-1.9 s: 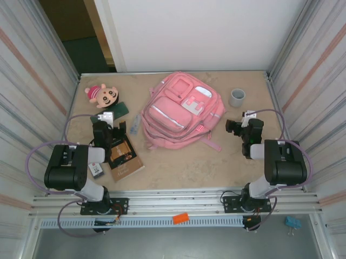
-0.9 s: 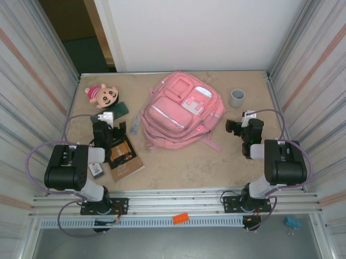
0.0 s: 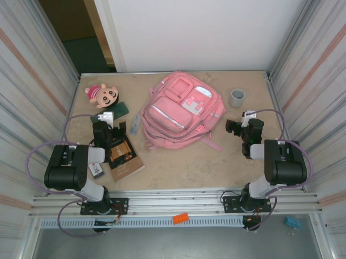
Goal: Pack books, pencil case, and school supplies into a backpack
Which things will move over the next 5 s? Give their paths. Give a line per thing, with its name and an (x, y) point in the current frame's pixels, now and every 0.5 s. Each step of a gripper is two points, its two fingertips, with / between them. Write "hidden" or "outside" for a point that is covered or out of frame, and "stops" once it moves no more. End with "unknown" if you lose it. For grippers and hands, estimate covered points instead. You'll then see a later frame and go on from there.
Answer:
pink backpack: (182, 111) (182, 111) (182, 111) (183, 110) (184, 110) (179, 116) (174, 122) (170, 125) (169, 126) stops
robot's left gripper: (103, 121)/(121, 121) (99, 97)/(118, 97) (129, 102)/(141, 100) (140, 115)/(149, 111) (146, 115)/(148, 114) (152, 117)/(152, 117) (145, 137)/(145, 137) (140, 146)/(141, 146) (130, 131)/(141, 130) (142, 115)/(151, 125) (165, 130)/(166, 142)
robot's right gripper: (233, 119)/(250, 121) (248, 84)/(270, 87) (233, 104)/(249, 111) (202, 127)/(212, 137) (199, 127)/(208, 138) (200, 123)/(209, 133) (195, 122)/(204, 132) (188, 126)/(197, 134) (200, 116)/(211, 124) (215, 118)/(228, 124) (218, 122)/(232, 127)

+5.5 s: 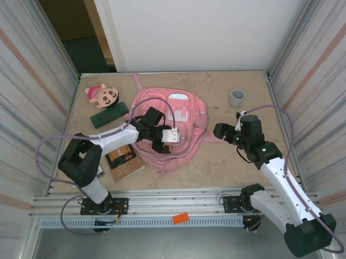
pink backpack: (168, 127) (167, 125) (164, 126) (163, 127) stops
robot's left gripper: (173, 136)/(172, 149) (175, 139)/(175, 139) (164, 127)/(164, 128) (161, 124)/(161, 124) (161, 122)/(161, 123) (161, 122)/(161, 122) (160, 120)/(160, 121) (157, 119)/(157, 119) (156, 121)/(156, 122) (156, 118)/(156, 119) (157, 115)/(157, 115)
robot's right gripper: (218, 126)/(232, 131) (218, 127)/(231, 131) (209, 132)/(219, 130) (205, 128)/(210, 127) (200, 130)/(204, 129) (199, 125)/(202, 124) (198, 124)/(198, 124) (199, 127)/(205, 126) (199, 123)/(202, 122) (197, 128)/(197, 128) (195, 132)/(195, 132)

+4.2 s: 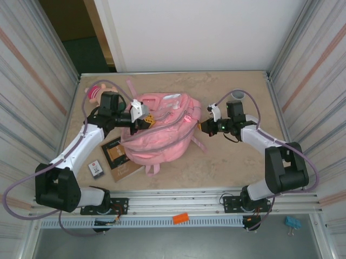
robot's left gripper: (155, 120)/(155, 121) (157, 117)/(157, 118) (159, 119)/(159, 119) (157, 121)/(157, 121) (158, 124)/(158, 125) (157, 124)/(157, 125) (156, 122)/(156, 123) (156, 122)/(156, 123) (156, 120)/(156, 120) (162, 117)/(162, 118) (164, 117)/(165, 118)
robot's right gripper: (199, 124)/(199, 124) (194, 131)/(194, 131) (202, 126)/(203, 125) (202, 125)/(202, 125) (205, 123)/(205, 123) (206, 117)/(210, 117) (201, 133)/(207, 130) (196, 128)/(199, 127) (198, 131)/(198, 131) (187, 139)/(187, 139) (187, 137)/(188, 137)

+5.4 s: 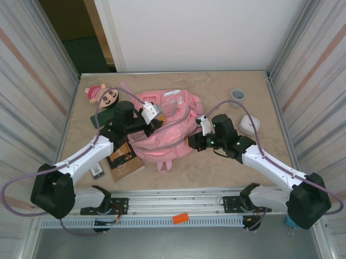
pink backpack: (165, 126) (167, 124) (168, 121) (171, 122) (174, 124) (176, 126) (180, 130) (180, 133) (176, 125) (169, 126) (167, 126)
robot's left gripper: (165, 117)/(165, 118) (167, 116)/(167, 116) (176, 112)/(177, 112) (179, 111)/(180, 111) (182, 113)/(182, 114) (184, 116)/(184, 116) (184, 120)/(185, 121) (183, 121)/(183, 122) (172, 106)/(178, 112) (157, 130)/(163, 135) (156, 148)/(162, 152)
robot's right gripper: (187, 138)/(188, 137) (187, 140)/(187, 140) (175, 145)/(175, 145) (168, 143)/(173, 143) (190, 120)/(199, 130) (191, 121)/(200, 133) (190, 123)/(200, 134) (189, 125)/(193, 128) (184, 117)/(185, 118) (171, 125)/(172, 125) (170, 125)/(171, 125)

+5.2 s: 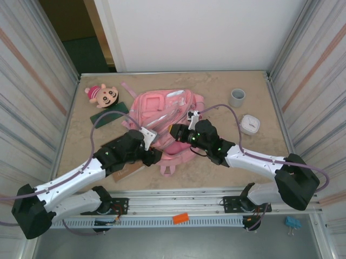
pink backpack: (166, 126) (166, 126) (167, 126) (167, 126) (167, 127) (167, 128) (168, 129) (169, 129) (169, 122) (172, 132) (178, 137)
robot's left gripper: (156, 149)/(162, 153) (160, 153)/(165, 156) (160, 152)/(164, 155) (164, 154)/(164, 155) (156, 152)/(156, 152) (158, 154)/(158, 154) (153, 154)/(153, 154) (146, 150)/(146, 150) (155, 146)/(155, 146) (145, 141)/(145, 141) (142, 140)/(142, 140)
robot's right gripper: (170, 125)/(171, 125) (170, 126)/(171, 126) (169, 126)/(170, 126) (168, 126)/(169, 126) (168, 127)/(169, 127) (167, 130)/(168, 130) (167, 132)/(168, 132) (171, 128)/(173, 127) (161, 126)/(168, 130) (170, 123)/(172, 123) (181, 119)/(182, 119)

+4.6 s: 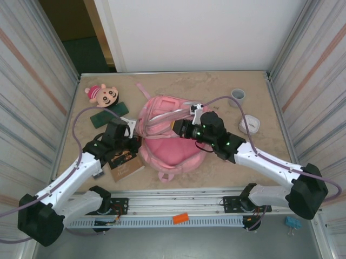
pink backpack: (174, 134) (179, 138) (182, 138) (179, 131) (178, 120) (181, 120) (183, 122) (183, 122) (181, 121) (175, 118) (170, 115)
robot's left gripper: (140, 139)/(140, 139) (143, 139)/(143, 139) (142, 135)/(142, 135) (132, 128)/(140, 127) (134, 137)/(141, 135) (132, 139)/(139, 136) (133, 139)/(141, 136) (160, 129)/(170, 140) (166, 123)/(174, 134) (165, 121)/(166, 121) (165, 127)/(167, 129)
robot's right gripper: (172, 122)/(174, 122) (181, 116)/(182, 116) (185, 110)/(185, 111) (183, 105)/(184, 106) (180, 105)/(186, 108) (186, 124)/(202, 128) (188, 131)/(203, 135) (182, 125)/(196, 130) (180, 125)/(194, 130) (185, 126)/(200, 131) (195, 121)/(208, 126)

